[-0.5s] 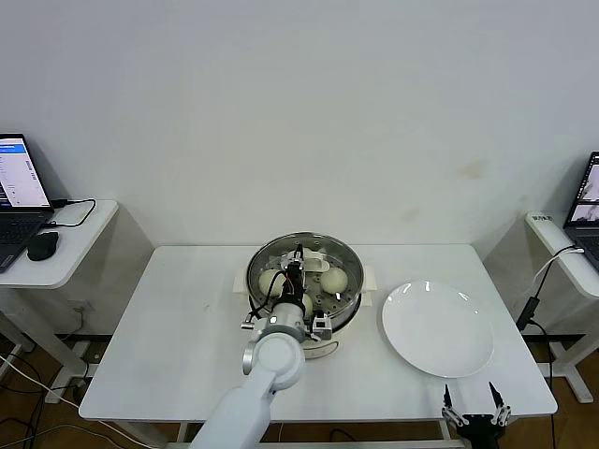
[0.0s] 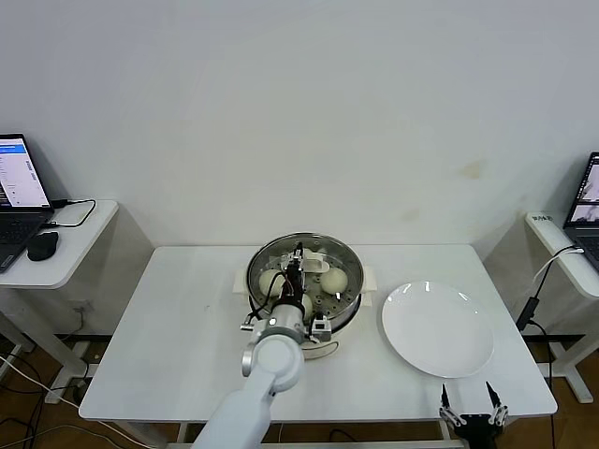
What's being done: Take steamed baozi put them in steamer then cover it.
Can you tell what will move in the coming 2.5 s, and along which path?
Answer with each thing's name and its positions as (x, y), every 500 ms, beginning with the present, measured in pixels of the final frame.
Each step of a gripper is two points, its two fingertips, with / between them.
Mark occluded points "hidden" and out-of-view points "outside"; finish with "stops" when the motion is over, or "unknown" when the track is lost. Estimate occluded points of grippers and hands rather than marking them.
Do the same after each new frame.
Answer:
robot's left gripper: (305, 245)/(305, 249) (302, 239)/(305, 259) (259, 266)/(284, 292) (189, 326)/(230, 336) (166, 363)/(206, 363) unknown
robot's right gripper: (493, 386)/(451, 386) (490, 389)/(448, 389) (484, 389)/(442, 391) (460, 386)/(418, 391) (439, 389)/(399, 397) unknown

